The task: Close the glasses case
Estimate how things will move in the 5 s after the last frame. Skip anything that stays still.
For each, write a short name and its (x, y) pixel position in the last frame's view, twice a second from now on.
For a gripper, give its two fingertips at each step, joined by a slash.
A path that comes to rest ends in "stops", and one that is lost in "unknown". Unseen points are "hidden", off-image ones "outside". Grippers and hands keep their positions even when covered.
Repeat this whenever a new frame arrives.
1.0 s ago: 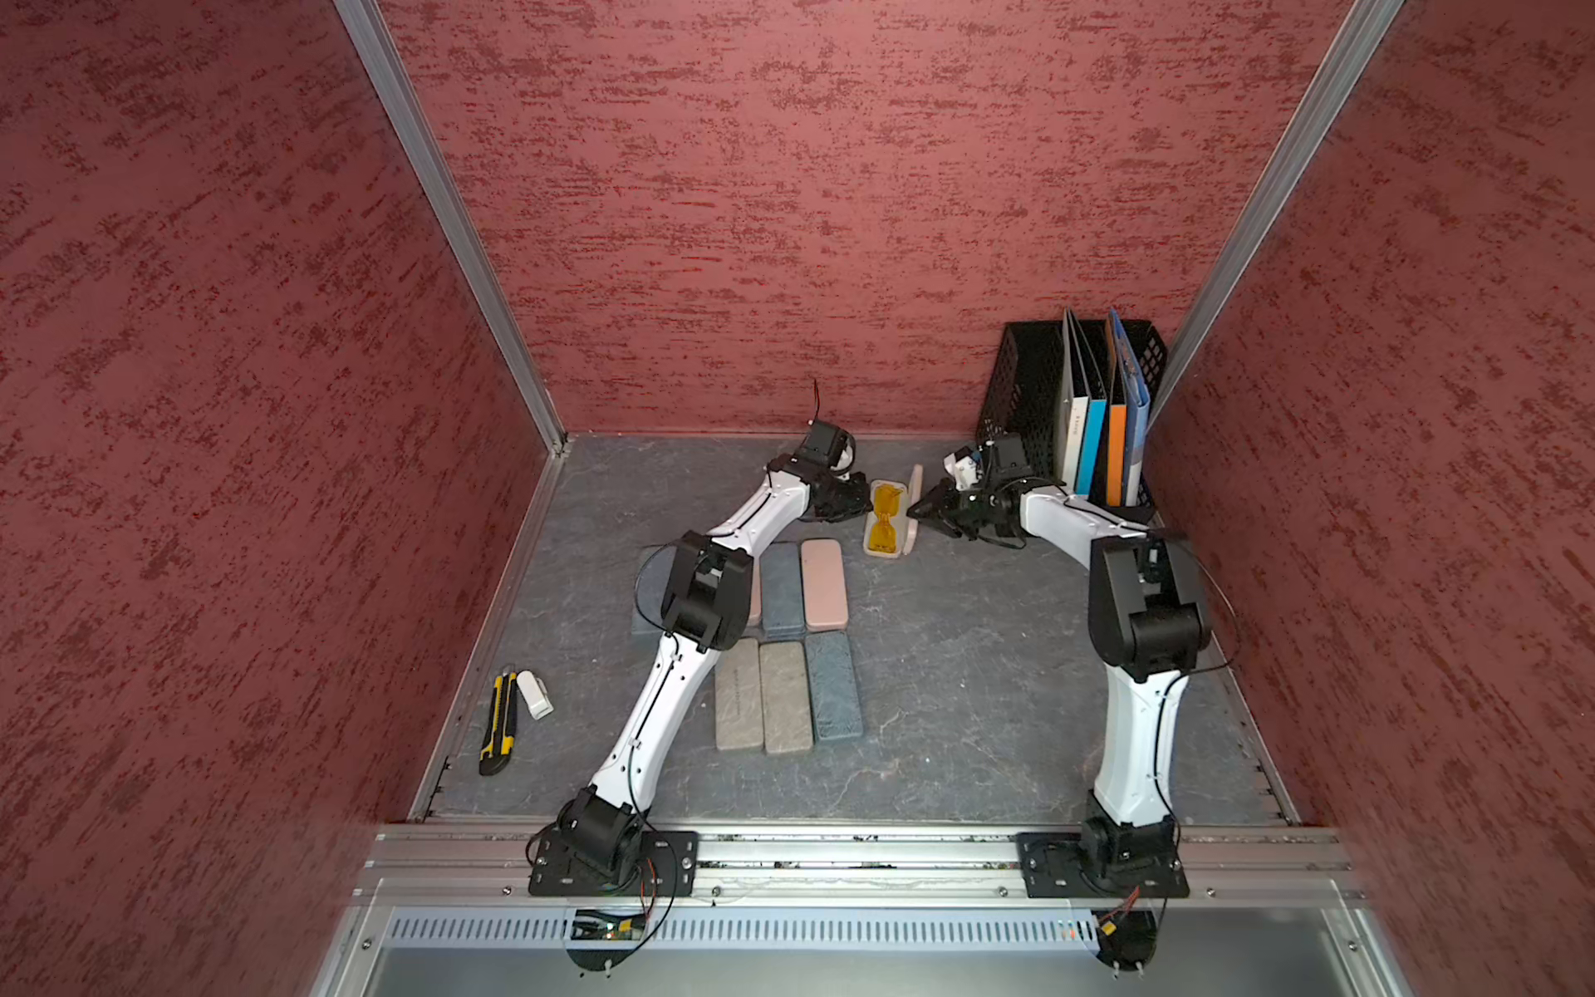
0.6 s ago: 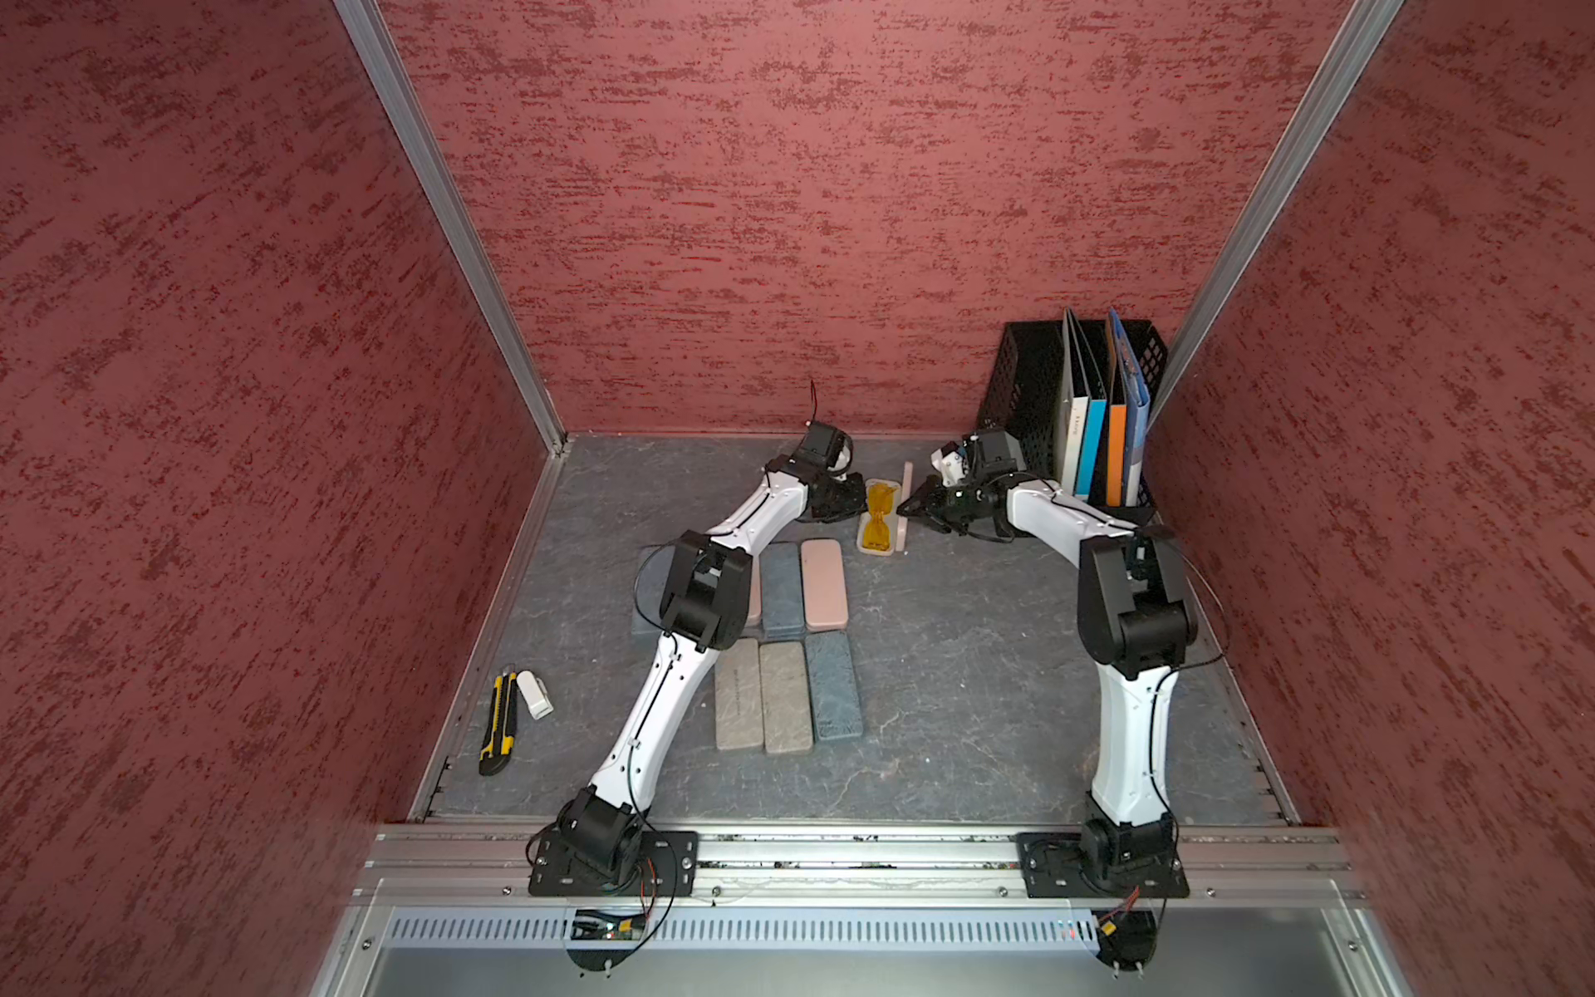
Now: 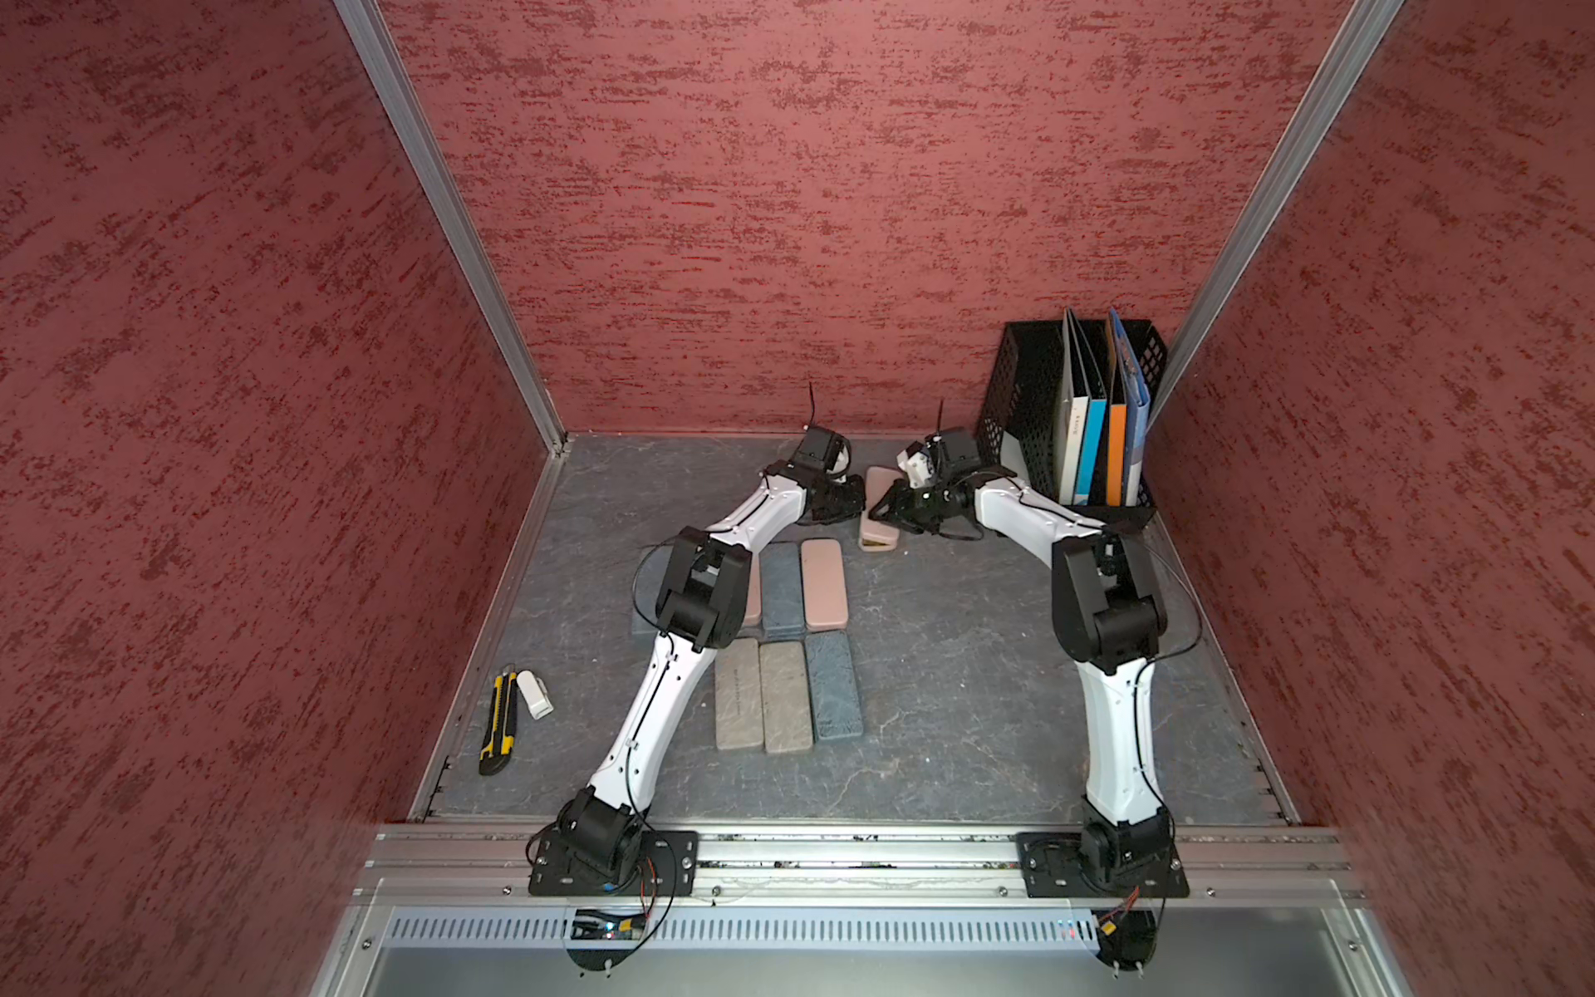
pink glasses case: (880, 508) (890, 521) (892, 523) (892, 523) (891, 523) (888, 522) (884, 521) (883, 523) (885, 526) (900, 578) (890, 645)
robot's left gripper: (866, 509)/(869, 508) (859, 516)/(873, 511) (849, 503)/(872, 492) (805, 489)/(843, 480) (763, 546)/(803, 533) (753, 554)/(797, 545) (744, 581)/(789, 571) (740, 583)/(785, 573) (737, 590)/(782, 580) (740, 602)/(785, 592) (749, 620)/(795, 613)
robot's right gripper: (871, 515)/(881, 519) (850, 539)/(869, 547) (876, 499)/(907, 514) (881, 496)/(914, 509) (880, 514)/(915, 524) (874, 527)/(905, 531) (875, 553)/(907, 557) (862, 516)/(907, 521) (873, 523)/(910, 526) (887, 583)/(924, 586) (868, 655)/(907, 657)

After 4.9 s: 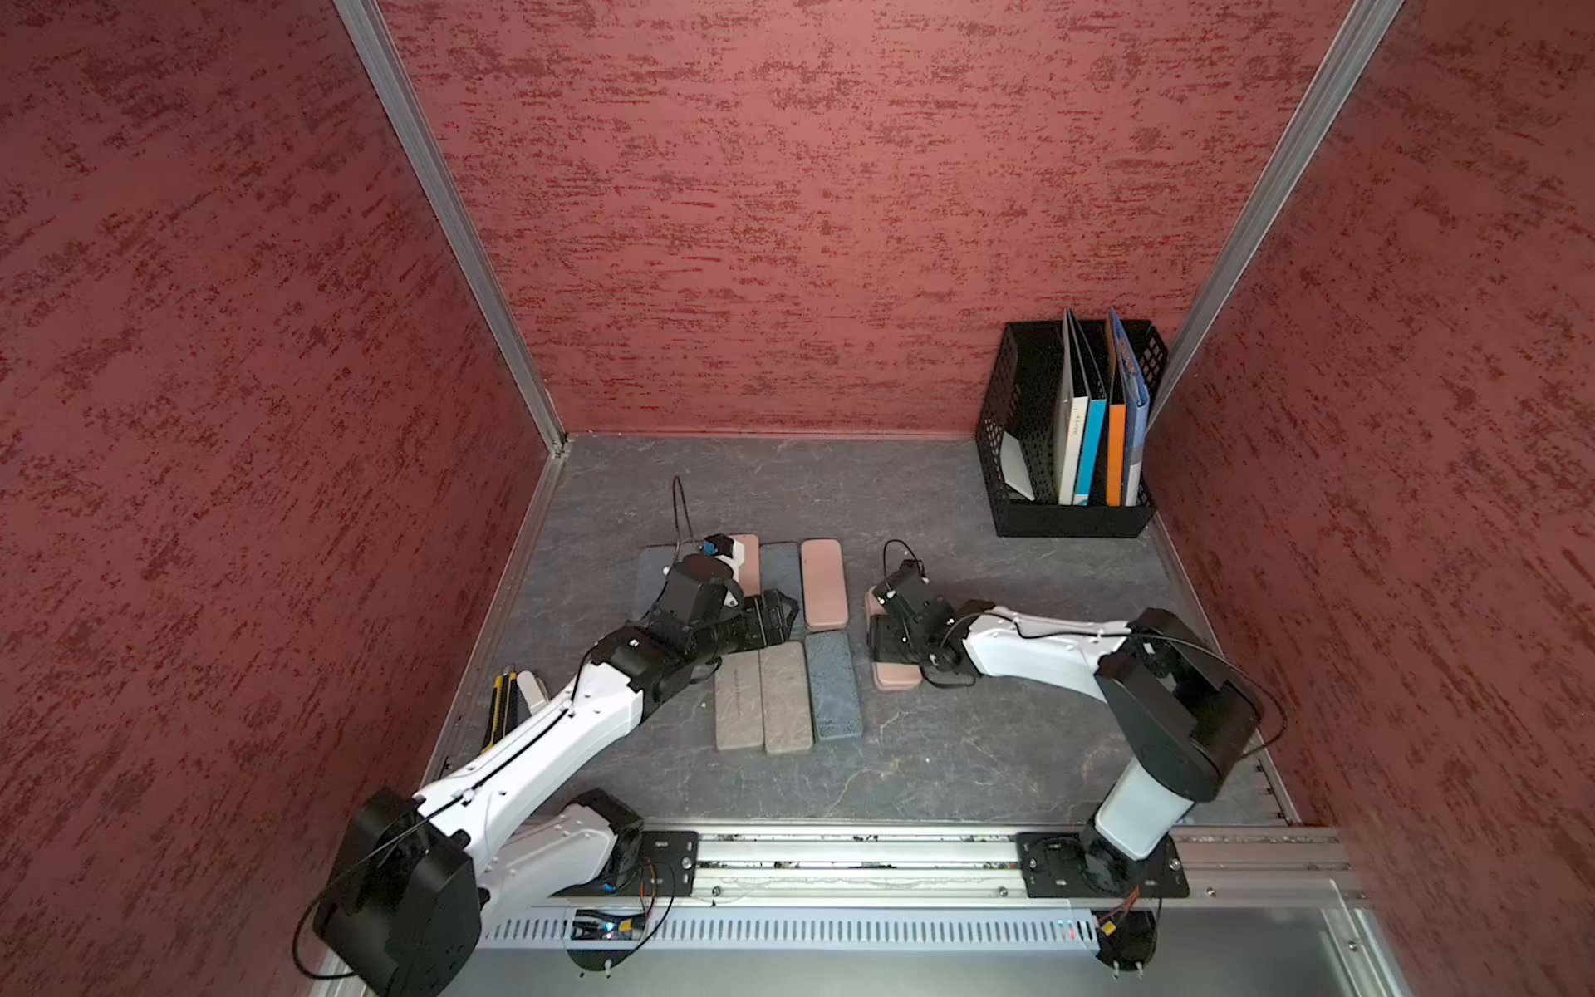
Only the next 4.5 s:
pink glasses case: (892, 638) (882, 670) (890, 678) (892, 678) (875, 675) (850, 683) stops
blue glasses case: (832, 685) (832, 685) (832, 685) (832, 685) (830, 685) (802, 688) stops
grey glasses case: (785, 695) (785, 695) (785, 695) (785, 695) (783, 695) (755, 698) stops
grey glasses case: (738, 693) (738, 693) (738, 693) (738, 693) (735, 693) (708, 695) stops
robot's left gripper: (752, 615)/(797, 607) (748, 628)/(794, 621) (741, 631)/(789, 624) (737, 631)/(784, 624) (730, 633)/(778, 626) (726, 635)/(774, 628) (718, 639)/(768, 633) (625, 632)/(683, 604) (567, 630)/(624, 600) (608, 560)/(667, 549)
robot's right gripper: (871, 641)/(911, 643) (861, 673)/(902, 674) (877, 686)/(932, 691) (909, 677)/(949, 690) (877, 673)/(897, 680) (852, 686)/(871, 691) (841, 679)/(874, 687) (1001, 589)/(1058, 606) (1037, 568)/(1097, 583) (1029, 549)/(1088, 558)

